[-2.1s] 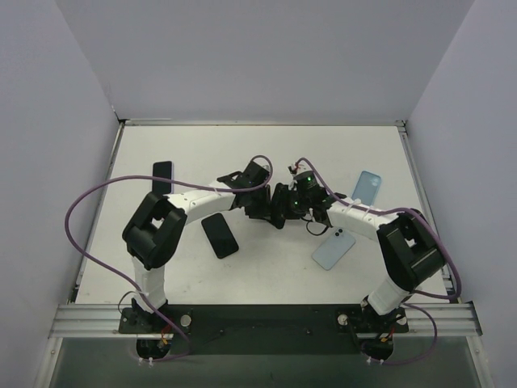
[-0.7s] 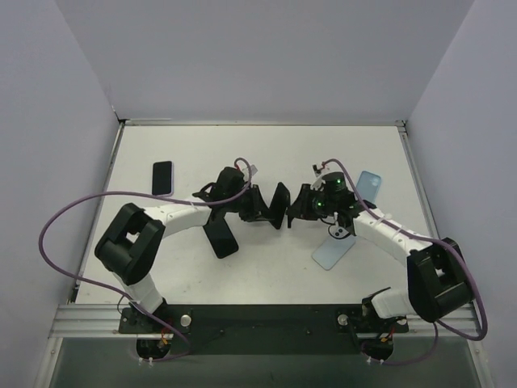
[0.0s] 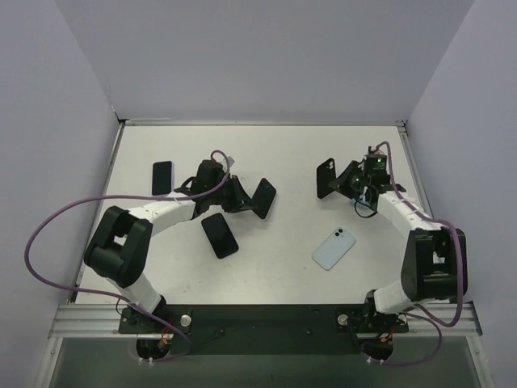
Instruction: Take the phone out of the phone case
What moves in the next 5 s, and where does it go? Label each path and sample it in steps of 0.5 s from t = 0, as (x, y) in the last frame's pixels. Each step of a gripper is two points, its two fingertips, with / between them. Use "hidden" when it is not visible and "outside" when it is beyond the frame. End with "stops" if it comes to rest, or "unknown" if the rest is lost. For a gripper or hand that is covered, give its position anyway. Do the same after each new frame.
black phone: (263, 198) (267, 204) (276, 194) (280, 188) stops
black phone: (220, 235) (220, 235) (220, 235) (220, 235) (220, 235) (220, 235) (220, 235) (220, 235) (225, 230) (229, 227) (229, 226)
black phone case: (220, 235) (220, 235) (220, 235) (220, 235) (220, 235) (220, 235) (220, 235) (220, 235) (225, 230) (229, 227) (229, 226)
robot's left gripper: (254, 206)/(256, 205) (258, 212)/(259, 211) (267, 199)/(268, 198) (259, 199)/(277, 191) (203, 175)/(224, 165) (170, 203)/(189, 188) (173, 214)/(192, 198) (175, 219)/(193, 203) (196, 233)/(209, 216) (216, 232)/(226, 218) (228, 227)/(230, 225)
robot's right gripper: (330, 186)/(332, 187) (332, 177)/(349, 193) (335, 183)/(359, 199) (316, 198)/(343, 209) (245, 228)/(272, 222) (217, 252)/(243, 240) (214, 255)/(240, 240) (218, 252)/(234, 243) (223, 244)/(242, 240) stops

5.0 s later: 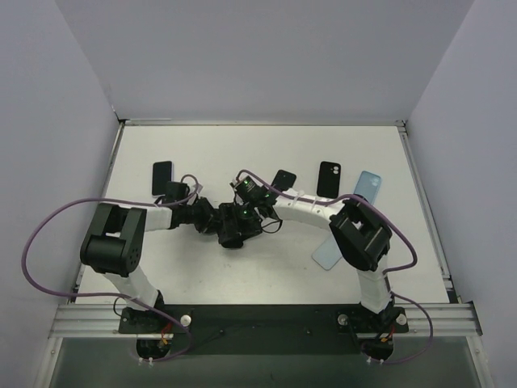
black phone: (229, 226) (222, 195) (216, 164) (213, 162) (211, 161) (208, 155) (198, 128) (192, 110) (190, 100) (196, 108) (201, 116)
black phone case: (229, 226) (222, 195) (216, 164) (213, 162) (211, 161) (208, 155) (198, 128) (192, 110) (190, 100) (196, 108) (201, 116)
robot's left gripper: (228, 226)/(230, 224) (224, 190)/(225, 189) (218, 159)/(218, 157) (217, 156)/(216, 154) (216, 156)/(215, 154) (212, 149)/(211, 147) (202, 119)/(201, 118) (194, 102)/(193, 101) (191, 89)/(189, 88) (201, 100)/(200, 100) (203, 104)/(201, 104)
robot's right gripper: (221, 242)/(239, 241) (231, 210)/(256, 207) (241, 185)/(255, 192) (232, 170)/(235, 176) (230, 168)/(231, 171) (229, 161)/(229, 163) (226, 132)/(225, 135) (222, 112)/(220, 115) (222, 98)/(219, 101) (229, 117)/(229, 119) (226, 122)/(229, 124)

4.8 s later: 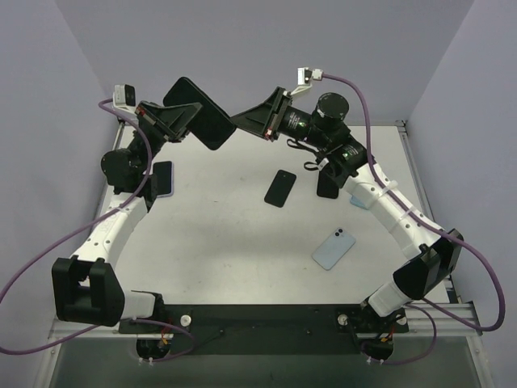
black phone: (200, 113) (202, 120) (205, 127) (221, 147) (236, 175) (217, 195) (200, 209) (204, 215) (217, 220) stops
black phone case: (200, 113) (202, 120) (205, 127) (221, 147) (236, 175) (217, 195) (200, 209) (204, 215) (217, 220) stops
robot's left gripper: (203, 104)/(202, 103) (203, 105)/(201, 104) (203, 109)/(201, 108) (233, 156)/(228, 147) (222, 185)/(223, 178) (213, 209)/(221, 195) (207, 222)/(218, 207) (212, 233)/(222, 218) (215, 236)/(225, 227) (214, 238)/(224, 230) (214, 235)/(219, 231)
robot's right gripper: (228, 122)/(229, 124) (220, 124)/(223, 125) (216, 130)/(217, 130) (234, 160)/(235, 161) (259, 170)/(261, 171) (238, 216)/(241, 215) (240, 221)/(242, 218) (231, 229)/(234, 227) (229, 231)/(232, 229) (226, 234)/(229, 232) (222, 235)/(224, 233)

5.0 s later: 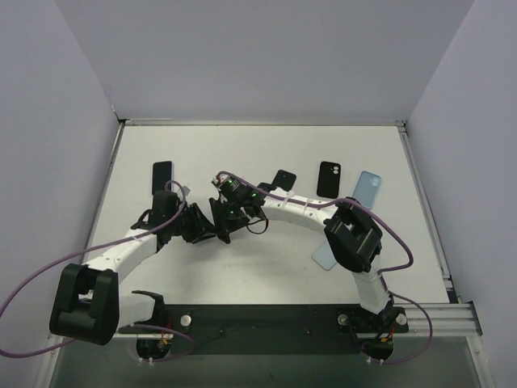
black phone: (220, 221) (221, 221) (221, 221) (221, 221) (219, 209) (214, 208) (210, 221) (206, 232) (204, 236) stops
black phone case: (220, 221) (221, 221) (221, 221) (221, 221) (221, 210) (228, 198) (236, 176) (244, 162) (248, 167) stops
robot's left gripper: (215, 234)/(219, 231) (216, 233)/(220, 231) (217, 234)/(220, 233) (220, 233)/(220, 233) (221, 226)/(221, 226) (204, 220)/(205, 220) (196, 221)/(197, 220) (206, 242)/(206, 241) (199, 247)/(203, 245) (176, 234)/(197, 221) (160, 206)/(184, 200)
robot's right gripper: (222, 234)/(224, 233) (222, 234)/(225, 233) (223, 234)/(225, 233) (224, 233)/(227, 232) (229, 225)/(232, 225) (246, 206)/(248, 206) (260, 197)/(263, 196) (245, 169)/(260, 176) (262, 170)/(285, 179) (269, 185)/(294, 193) (264, 187)/(290, 192)

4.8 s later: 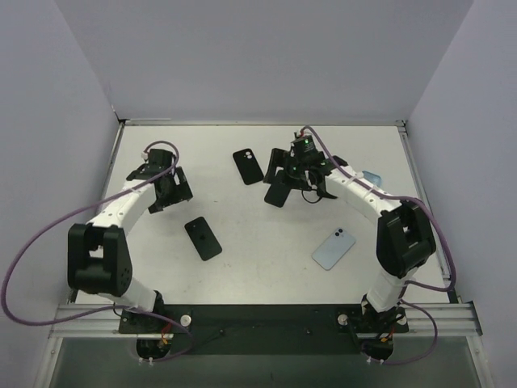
black phone: (204, 238) (204, 238) (204, 238) (204, 238) (204, 239) (209, 247) stops
phone in lavender case: (162, 179) (162, 179) (162, 179) (166, 181) (202, 199) (231, 212) (235, 210) (241, 205) (241, 198) (240, 192) (238, 186)
robot's left gripper: (162, 209)/(186, 200) (155, 203)/(179, 199) (152, 192)/(175, 187) (154, 190)/(174, 186) (194, 213)/(212, 206) (222, 225)/(238, 217) (228, 224)/(244, 216) (227, 217)/(243, 208) (232, 200)/(237, 190) (237, 194)/(237, 193) (238, 193)/(238, 192)
robot's right gripper: (265, 181)/(290, 187) (266, 193)/(291, 198) (265, 193)/(290, 199) (262, 195)/(287, 200) (255, 199)/(280, 203) (248, 197)/(267, 205) (241, 204)/(247, 207) (242, 195)/(244, 196) (242, 179)/(244, 180) (237, 178)/(238, 179) (241, 177)/(257, 189)

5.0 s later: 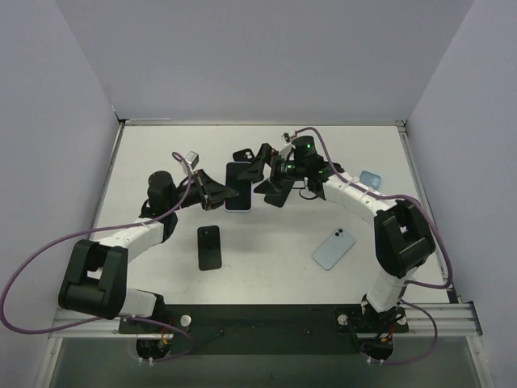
phone in lavender case: (238, 187) (227, 178) (221, 179) (224, 179) (222, 176) (221, 174) (223, 178) (221, 176) (215, 175) (204, 161) (191, 140)
robot's left gripper: (238, 193)/(238, 192) (227, 185)/(228, 184) (222, 186)/(223, 184) (225, 185)/(225, 183) (223, 180)/(224, 179) (223, 181)/(223, 171) (223, 177)/(223, 176) (221, 176)/(221, 175) (215, 175)/(215, 174) (208, 167)/(207, 165) (193, 141)/(192, 139)
robot's right gripper: (239, 177)/(254, 190) (264, 177)/(288, 184) (257, 196)/(281, 200) (238, 190)/(248, 197) (234, 187)/(235, 189) (233, 185)/(234, 187) (235, 191)/(236, 192) (235, 188)/(236, 191) (233, 184)/(233, 186) (228, 170)/(228, 173) (217, 141)/(216, 144)

